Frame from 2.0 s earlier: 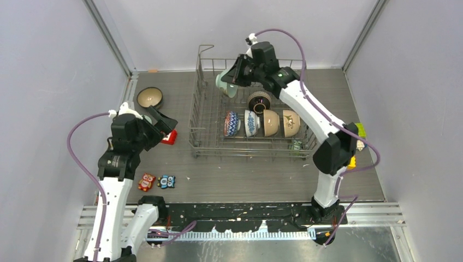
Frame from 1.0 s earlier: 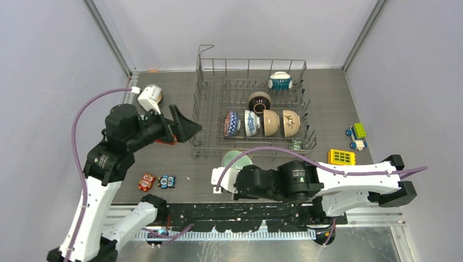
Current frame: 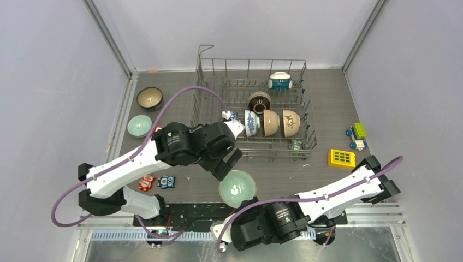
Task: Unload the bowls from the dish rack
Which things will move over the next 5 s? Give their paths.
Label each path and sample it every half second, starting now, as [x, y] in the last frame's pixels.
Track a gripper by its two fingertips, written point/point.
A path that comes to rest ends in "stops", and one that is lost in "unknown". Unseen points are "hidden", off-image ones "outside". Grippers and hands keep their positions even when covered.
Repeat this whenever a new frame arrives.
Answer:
pale green bowl: [237, 189] [236, 190] [236, 191] [235, 191] [235, 191] [235, 192] [236, 193] [236, 191] [217, 177] [196, 159] [175, 146]
robot's left gripper: [207, 155]/[226, 172] [217, 167]/[229, 182] [220, 178]/[225, 186] [224, 179]/[224, 180] [221, 178]/[227, 185] [225, 178]/[225, 179] [225, 180]/[226, 181] [226, 180]/[226, 180] [197, 168]/[198, 168] [181, 158]/[182, 158] [158, 146]/[159, 146]
robot's right gripper: [244, 202]/[243, 201] [242, 202]/[242, 201] [241, 202]/[241, 201] [242, 203]/[241, 203] [240, 203]/[239, 203] [240, 207]/[238, 202] [240, 210]/[237, 196] [239, 213]/[235, 191] [227, 210]/[231, 185] [223, 160]/[238, 140] [244, 147]/[261, 131]

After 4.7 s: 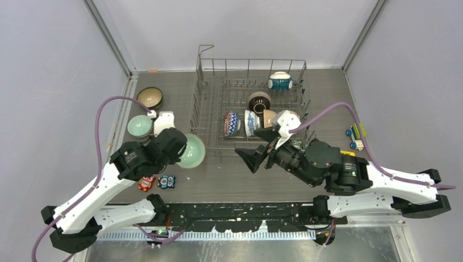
pale green bowl: [188, 151] [164, 142] [167, 118] [172, 108] [175, 102] [176, 96] stops
robot's left gripper: [172, 150]/[173, 150] [149, 147]/[150, 147] [155, 127]/[155, 127] [163, 112]/[164, 111] [168, 111]/[168, 111] [169, 105]/[169, 104] [169, 107]/[172, 101] [161, 95]/[169, 80] [166, 100]/[183, 88] [164, 113]/[185, 105] [164, 122]/[185, 116]
robot's right gripper: [236, 148]/[253, 130] [247, 148]/[264, 132] [248, 154]/[264, 139] [251, 155]/[267, 139] [248, 156]/[265, 142] [246, 157]/[263, 142] [246, 156]/[263, 141] [248, 155]/[265, 140] [235, 155]/[252, 140] [247, 127]/[266, 123] [253, 117]/[277, 115]

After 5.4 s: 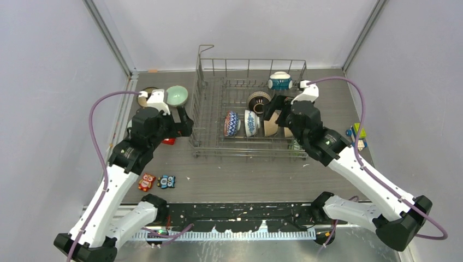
robot's left gripper: [170, 122]/[192, 121] [175, 103]/[198, 105] [176, 110]/[198, 112] [182, 114]/[203, 117] [202, 107]/[223, 113] [234, 111]/[253, 115] [226, 110]/[239, 111] [227, 116]/[237, 116] [229, 118]/[237, 118] [231, 121]/[235, 120] [235, 122]/[236, 121]
robot's right gripper: [264, 106]/[286, 110] [282, 102]/[303, 110] [283, 105]/[304, 113] [274, 109]/[294, 114] [271, 111]/[292, 116] [273, 119]/[292, 123] [275, 124]/[294, 128] stops

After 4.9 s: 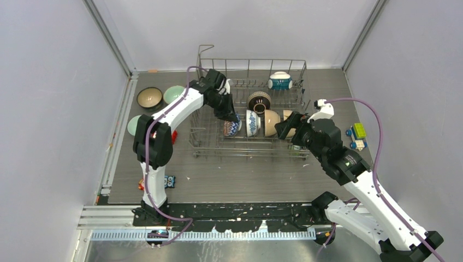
blue zigzag bowl with red interior: [232, 124] [232, 123] [232, 122] [233, 120] [233, 116] [234, 103] [238, 90] [236, 102] [232, 134] [229, 159] [228, 164]
robot's left gripper: [236, 122]/[236, 122] [234, 120]/[235, 120] [233, 116]/[234, 116] [232, 115]/[233, 114] [232, 112]/[232, 112] [234, 97]/[234, 96] [236, 80]/[236, 79] [247, 93]/[247, 93] [234, 156]/[234, 157] [226, 180]/[226, 181] [224, 182]/[224, 183]
robot's right gripper: [277, 125]/[296, 129] [277, 125]/[296, 129] [277, 125]/[297, 129] [278, 125]/[297, 129] [280, 125]/[299, 129] [281, 127]/[300, 130] [282, 125]/[301, 129] [287, 112]/[308, 114] [275, 108]/[293, 107] [245, 144]/[263, 136] [238, 155]/[255, 145]

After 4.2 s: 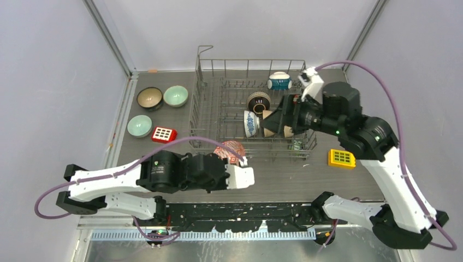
blue zigzag bowl with red interior: [229, 156] [229, 161] [228, 166] [227, 169] [226, 171] [226, 172] [230, 170] [244, 155] [269, 126] [315, 92] [338, 80]
robot's left gripper: [230, 175]/[230, 176] [225, 180]/[224, 182] [223, 184]/[223, 185] [221, 187]/[221, 188] [221, 189]/[220, 190] [218, 190]/[218, 191] [225, 172]/[220, 200] [222, 157]/[228, 187] [222, 156]/[235, 182] [222, 155]/[240, 176] [209, 157]/[231, 170]
robot's right gripper: [261, 123]/[278, 120] [243, 150]/[260, 141] [236, 157]/[252, 147] [233, 160]/[243, 152] [231, 162]/[239, 155] [234, 162]/[234, 162] [238, 160]/[238, 160] [254, 152]/[254, 151] [286, 118]/[286, 118] [339, 93]/[340, 93] [358, 87]/[358, 87]

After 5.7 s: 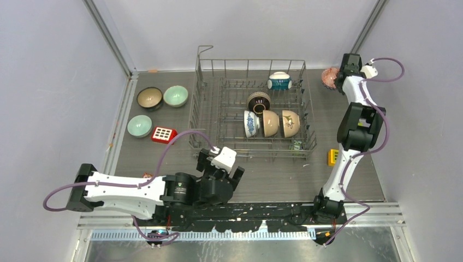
blue zigzag bowl with red interior: [332, 78] [330, 82] [328, 85] stops
robot's left gripper: [214, 156]/[237, 168] [217, 157]/[240, 168] [219, 158]/[242, 169] [220, 160]/[243, 172] [220, 163]/[243, 175] [216, 160]/[239, 172] [214, 155]/[237, 167] [223, 125]/[247, 134] [240, 114]/[261, 114] [244, 117]/[257, 114] [240, 118]/[252, 115]
robot's right gripper: [342, 88]/[342, 88] [338, 91]/[338, 92] [337, 94]/[337, 95] [334, 95]/[339, 101] [335, 88]/[345, 104] [332, 62]/[343, 79] [301, 41]/[318, 57] [273, 93]/[291, 101] [283, 117]/[300, 123] [282, 129]/[298, 136] [282, 131]/[298, 138]

